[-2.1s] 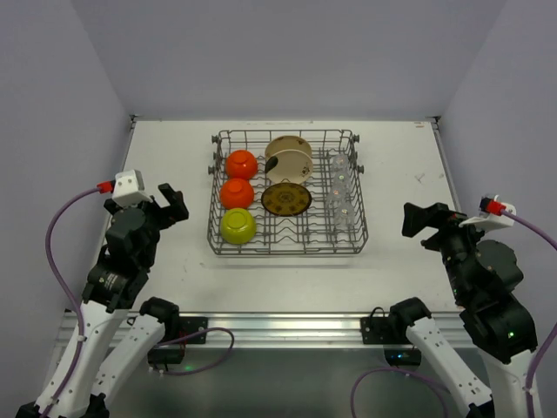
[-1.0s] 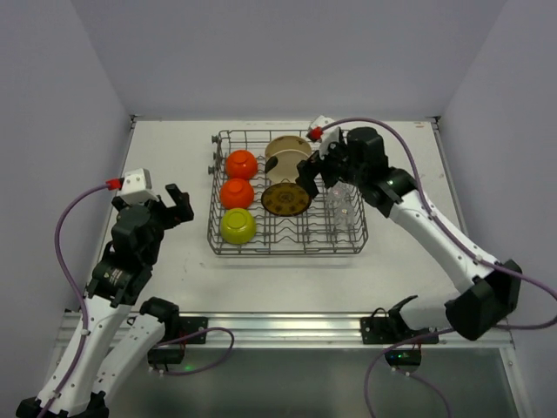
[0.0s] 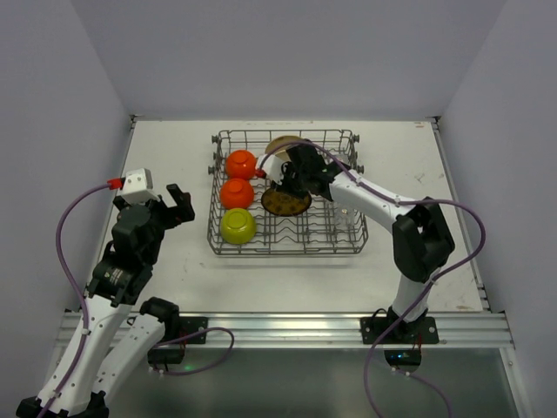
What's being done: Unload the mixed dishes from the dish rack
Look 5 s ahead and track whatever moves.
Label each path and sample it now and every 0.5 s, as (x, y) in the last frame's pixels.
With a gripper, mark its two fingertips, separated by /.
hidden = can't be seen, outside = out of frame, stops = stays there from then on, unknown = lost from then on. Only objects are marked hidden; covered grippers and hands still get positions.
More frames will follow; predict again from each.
yellow patterned plate: (286, 201) (287, 197) (290, 183) (307, 167) (296, 198) (293, 194) (275, 178) (146, 110) (157, 150) (166, 169) (166, 172)
robot's left gripper: (154, 200)/(187, 193) (153, 200)/(187, 193) (154, 200)/(188, 193) (211, 175)/(234, 191) (253, 179)/(258, 196) (268, 191)/(270, 198) (261, 179)/(261, 179) (130, 127)/(130, 127) (146, 163)/(146, 162) (154, 179)/(155, 179) (150, 195)/(158, 171)
robot's right gripper: (289, 192)/(290, 186) (290, 192)/(291, 189) (294, 179)/(295, 176) (321, 163)/(323, 162) (312, 192)/(312, 191) (310, 191)/(310, 190) (302, 184)/(315, 175) (337, 175)/(362, 175) (350, 198)/(378, 193) (344, 204)/(370, 197) (332, 196)/(358, 190)

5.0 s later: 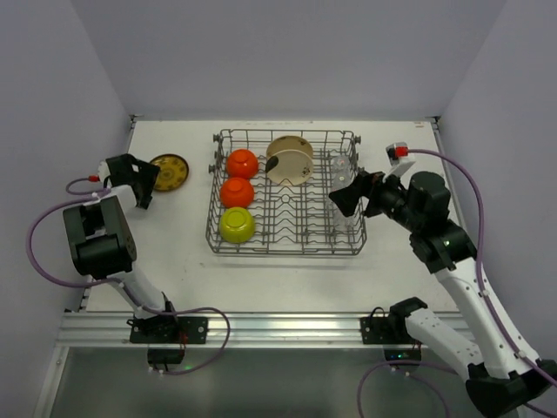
cream plate with dark patch: (289, 167) (289, 167) (289, 167) (289, 167) (289, 167) (289, 167) (292, 164) (290, 157) (279, 190) (281, 191) (260, 173)
robot's left gripper: (150, 196)/(158, 171) (175, 179)/(196, 160) (156, 204)/(186, 195) (161, 209)/(191, 200) (161, 209)/(191, 200) (161, 209)/(191, 201) (161, 209)/(191, 201) (166, 207)/(196, 201) (224, 173)/(237, 185) (266, 184)/(269, 191) (247, 164)/(248, 164)
robot's right gripper: (331, 193)/(357, 187) (303, 169)/(326, 151) (298, 160)/(311, 136) (295, 162)/(301, 145) (295, 156)/(297, 150) (296, 155)/(297, 153) (301, 153)/(301, 151) (306, 134)/(307, 133) (303, 186)/(303, 185) (309, 189)/(310, 188) (308, 189)/(324, 180)

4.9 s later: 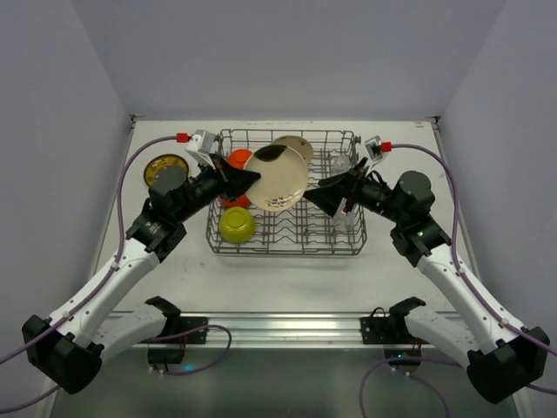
cream plate with dark patch: (275, 178) (135, 139) (161, 165) (162, 168) (162, 172) stops
robot's left gripper: (257, 172)/(258, 172) (124, 148)/(125, 147) (149, 171)/(149, 170) (146, 176)/(151, 166) (141, 182)/(151, 162) (146, 185)/(158, 163) (139, 176)/(153, 151) (166, 176)/(189, 167) (170, 205)/(198, 201) stops
robot's right gripper: (305, 192)/(319, 181) (331, 191)/(354, 184) (342, 210)/(367, 199) (342, 213)/(367, 202) (331, 214)/(354, 204) (327, 217)/(350, 208) (321, 217)/(345, 209) (302, 143)/(328, 129) (299, 154)/(309, 127) (298, 143)/(302, 126) (294, 139)/(295, 133)

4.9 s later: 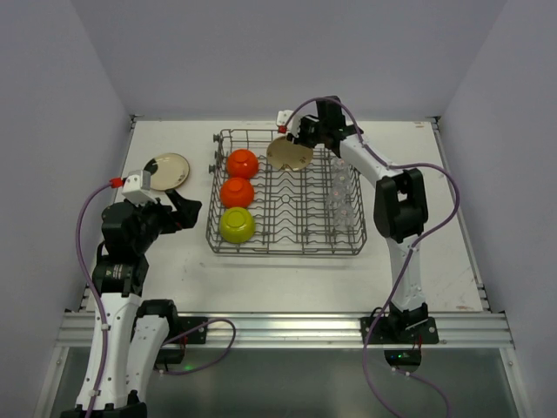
beige plate with small motifs: (290, 153) (288, 153) (290, 138) (288, 146) (292, 184) (306, 197) (302, 196) (269, 181) (177, 148) (153, 159) (162, 168)
robot's left gripper: (172, 206)/(199, 202) (172, 206)/(199, 202) (172, 206)/(199, 202) (189, 191)/(211, 188) (243, 157)/(260, 173) (271, 161)/(288, 174) (285, 176)/(285, 176) (271, 163)/(271, 163) (127, 135)/(127, 135) (132, 167)/(132, 167) (135, 176)/(141, 165)
robot's right gripper: (294, 139)/(295, 133) (293, 139)/(293, 138) (294, 130)/(294, 129) (309, 127)/(309, 126) (318, 187)/(319, 187) (333, 192)/(333, 192) (328, 192)/(328, 191) (319, 190)/(335, 183) (333, 191)/(354, 185) (341, 202)/(362, 193) (338, 205)/(361, 196)

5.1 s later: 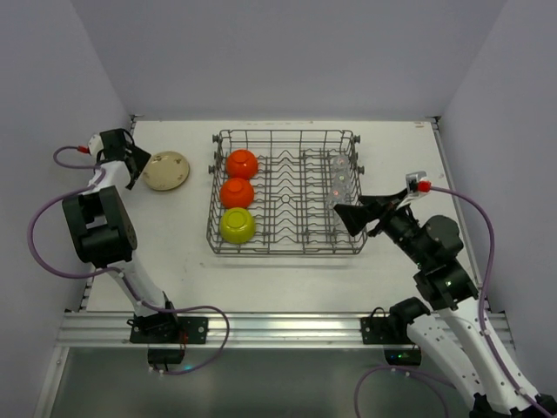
robot's left gripper: (134, 180)/(145, 160) (125, 163)/(143, 138) (181, 186)/(212, 178) (188, 215)/(217, 212) (198, 218)/(225, 217) (202, 224)/(226, 223) (205, 224)/(225, 223) stops
robot's right gripper: (336, 204)/(358, 196) (325, 196)/(349, 196) (294, 190)/(313, 194) (247, 200)/(269, 208) (245, 204)/(268, 212) (244, 211)/(265, 220) (243, 215)/(263, 225) (240, 216)/(259, 228) (239, 215)/(258, 227) (236, 214)/(255, 227) (235, 214)/(252, 227)

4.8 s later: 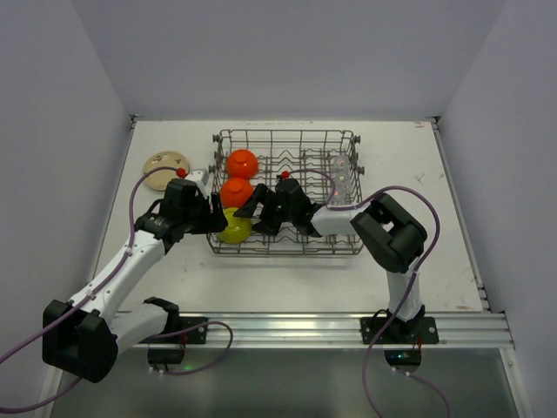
lime green bowl: (233, 226) (232, 225) (232, 224) (233, 224) (233, 225) (233, 225) (231, 222) (231, 220) (235, 217) (252, 200) (381, 155)
robot's left gripper: (207, 224)/(227, 223) (208, 224)/(226, 223) (201, 224)/(219, 222) (209, 229)/(217, 229) stops
robot's right gripper: (235, 215)/(252, 227) (234, 214)/(251, 227) (234, 213)/(251, 226) (234, 213)/(251, 226) (235, 214)/(251, 226) (236, 216)/(250, 227) (232, 213)/(242, 222) (232, 215)/(236, 218) (230, 213)/(230, 214) (248, 192)/(248, 192) (377, 129)/(378, 130)

